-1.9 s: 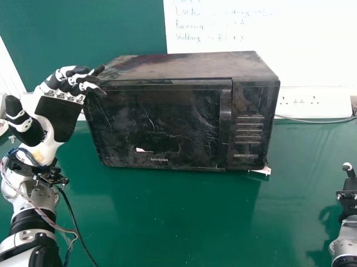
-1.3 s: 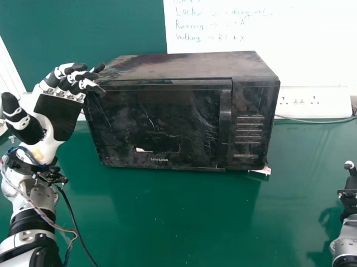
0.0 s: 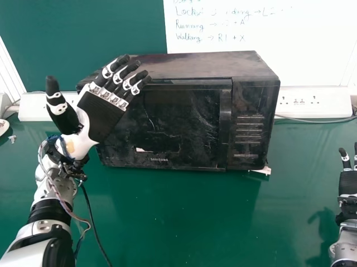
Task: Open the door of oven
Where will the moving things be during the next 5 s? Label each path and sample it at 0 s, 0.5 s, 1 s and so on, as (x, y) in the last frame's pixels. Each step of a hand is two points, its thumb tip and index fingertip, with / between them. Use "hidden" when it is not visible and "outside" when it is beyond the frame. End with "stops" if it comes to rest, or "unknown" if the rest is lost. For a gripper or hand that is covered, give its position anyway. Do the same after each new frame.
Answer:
left five-fingered robot hand: (51, 78)/(128, 57) (75, 78)/(151, 70) (111, 82)/(178, 86) (143, 90)/(200, 106) (157, 93)/(208, 111) (165, 92)/(212, 108) (173, 92)/(216, 107) (180, 92)/(219, 108) (185, 94)/(217, 110) (183, 93)/(211, 109) (185, 94)/(212, 111)

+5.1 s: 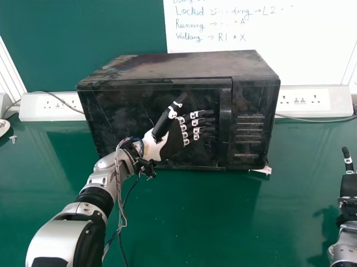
black microwave oven door: (160, 126) (160, 126) (160, 126) (160, 128) (160, 130) (160, 131) (159, 132) (159, 133) (159, 135) stops
left five-fingered robot hand: (185, 94)/(213, 112) (190, 96)/(217, 114) (194, 97)/(221, 116) (197, 99)/(227, 120) (199, 101)/(232, 123) (201, 103)/(235, 126) (202, 105)/(238, 129) (204, 108)/(240, 133) (204, 110)/(241, 137) (204, 112)/(241, 141) (203, 113)/(240, 144)

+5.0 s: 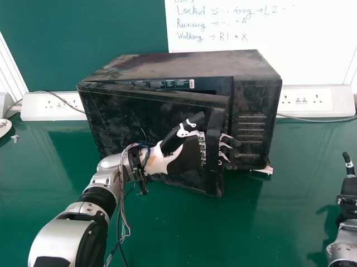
black microwave oven door: (158, 136) (157, 137) (156, 140) (153, 142) (152, 143) (152, 144) (150, 146) (144, 148) (140, 150) (138, 152) (132, 154)
left five-fingered robot hand: (203, 113)/(240, 144) (200, 116)/(235, 152) (195, 124)/(229, 162) (191, 134)/(223, 173) (189, 140)/(217, 182) (187, 149)/(211, 191) (181, 153)/(206, 196) (164, 149)/(196, 206) (152, 148)/(188, 212) (143, 151)/(180, 221) (125, 155)/(166, 228)

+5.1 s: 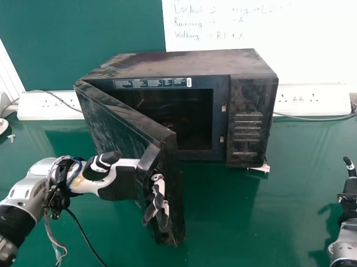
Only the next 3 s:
black microwave oven door: (131, 155) (124, 157) (119, 159) (113, 161) (101, 167) (63, 172) (40, 166)
left five-fingered robot hand: (120, 155)/(163, 229) (106, 157)/(148, 229) (94, 162)/(133, 231) (78, 173)/(114, 235) (41, 179)/(89, 239) outside outside
right five-fingered robot hand: (345, 159)/(356, 158) (345, 159)/(356, 158) (345, 162)/(356, 161) (347, 168)/(356, 168) (352, 169)/(356, 171) (352, 169)/(356, 171) (348, 168)/(356, 171)

